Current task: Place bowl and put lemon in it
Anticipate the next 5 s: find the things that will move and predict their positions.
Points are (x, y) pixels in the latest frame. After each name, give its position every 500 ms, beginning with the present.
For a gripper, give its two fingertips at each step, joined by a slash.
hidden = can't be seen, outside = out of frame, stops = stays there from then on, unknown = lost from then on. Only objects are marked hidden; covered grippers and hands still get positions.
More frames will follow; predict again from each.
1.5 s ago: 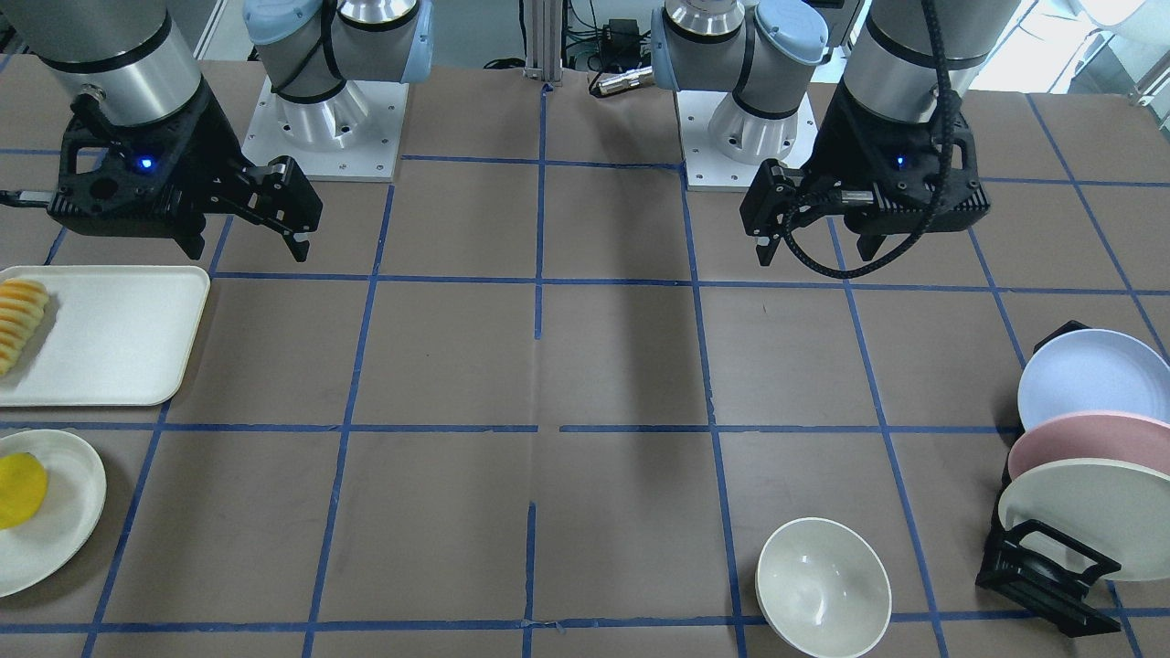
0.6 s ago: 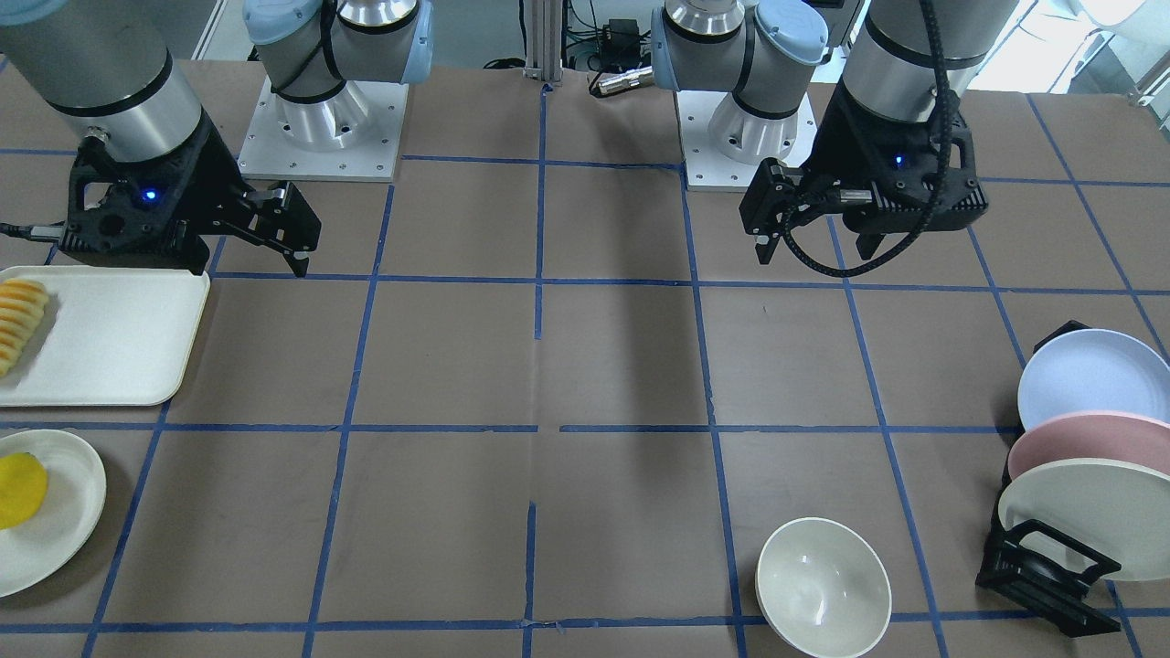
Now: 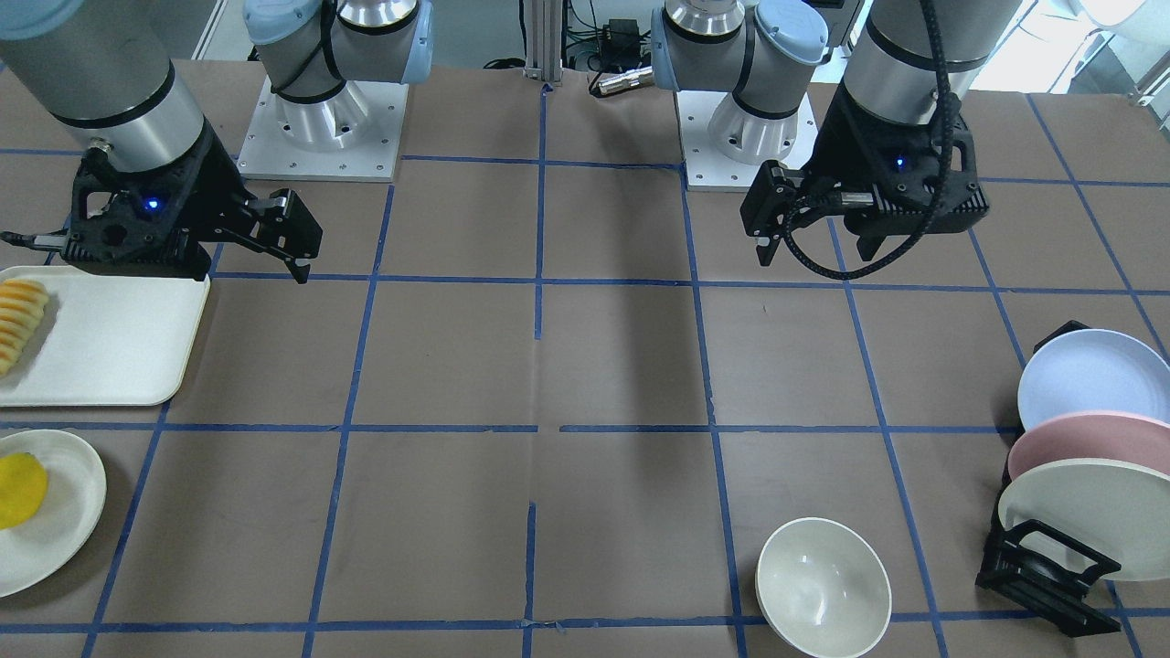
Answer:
robot's left gripper: (856, 255)/(765, 259) (857, 256)/(766, 260) (858, 258)/(766, 262) (859, 259)/(768, 263) (860, 260)/(769, 264) (861, 260)/(770, 264) (861, 260)/(770, 264) (868, 281)/(777, 286) (943, 438)/(858, 441) (921, 551)/(846, 552) (905, 582)/(840, 584)
robot's right gripper: (303, 276)/(210, 273) (302, 282)/(210, 279) (302, 287)/(210, 283) (290, 291)/(199, 286) (286, 276)/(194, 272) (291, 282)/(199, 278) (243, 314)/(154, 305) (139, 364)/(49, 359) (56, 416)/outside (2, 476)/outside (30, 492)/outside

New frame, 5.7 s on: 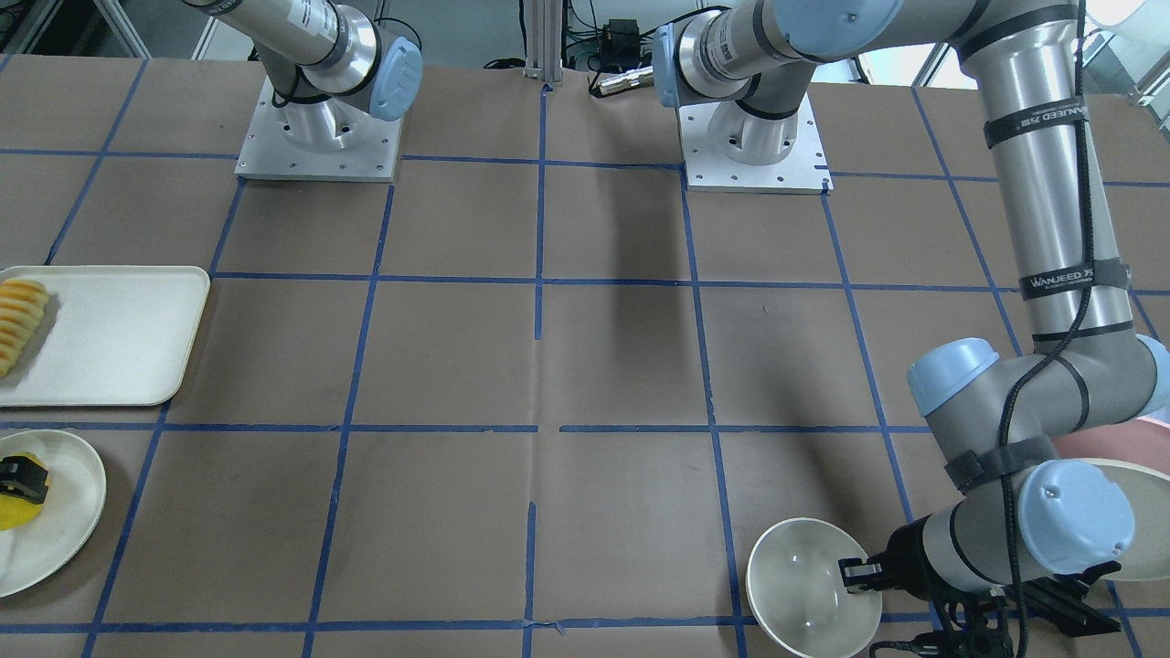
white bowl: (814, 587) (718, 531) (623, 475) (553, 432) (530, 414) (537, 417) stops
yellow lemon: (15, 490) (15, 476) (15, 462) (66, 442) (172, 421) (287, 403) (401, 392) (505, 408) (536, 418) (547, 425) (548, 428)
robot's left gripper: (859, 583)/(845, 584) (851, 575)/(851, 575) (717, 490)/(717, 490) (590, 427)/(590, 427) (585, 413)/(585, 413) (602, 418)/(584, 419) (674, 392)/(603, 392) (774, 314)/(689, 316) (811, 278)/(722, 281) (831, 255)/(745, 261) (833, 254)/(746, 260)
robot's right gripper: (42, 495)/outside (32, 495)/outside (20, 473)/outside (88, 440)/(30, 437) (224, 413)/(167, 406) (344, 396)/(288, 388) (431, 383)/(377, 378) (531, 405)/(480, 400) (565, 420)/(517, 416) (571, 420)/(515, 416) (559, 409)/(485, 404)

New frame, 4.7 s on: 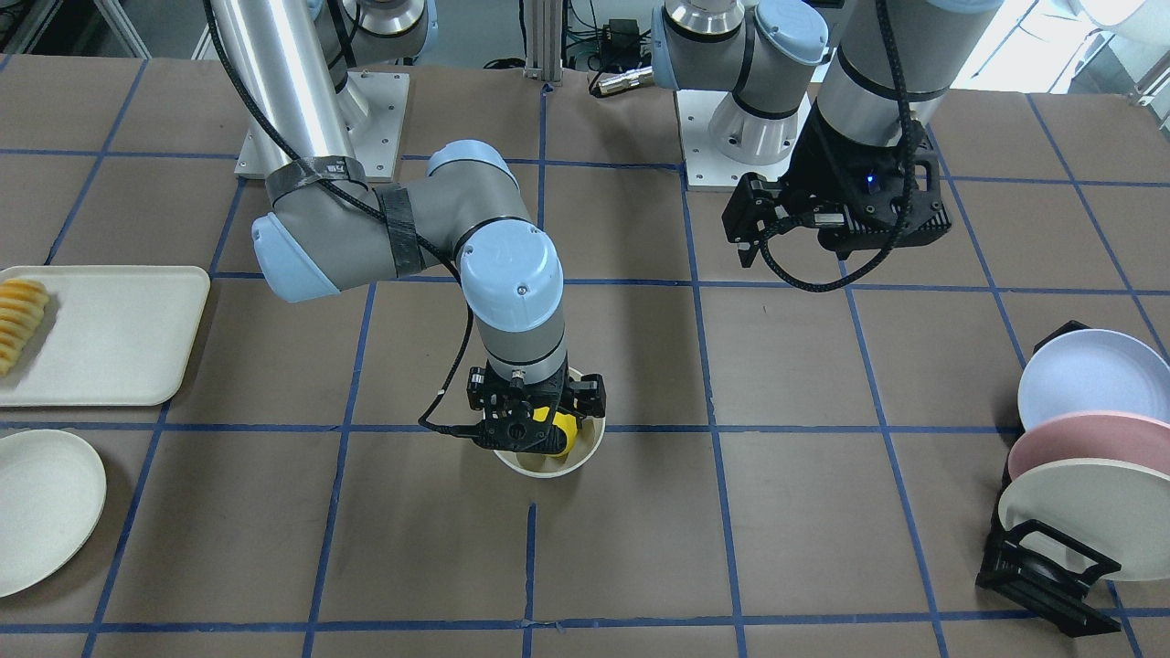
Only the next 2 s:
robot's right gripper: (573, 420)/(509, 415) (528, 390)/(450, 386) (399, 334)/(313, 324) (338, 283)/(250, 272) (332, 261)/(245, 248)

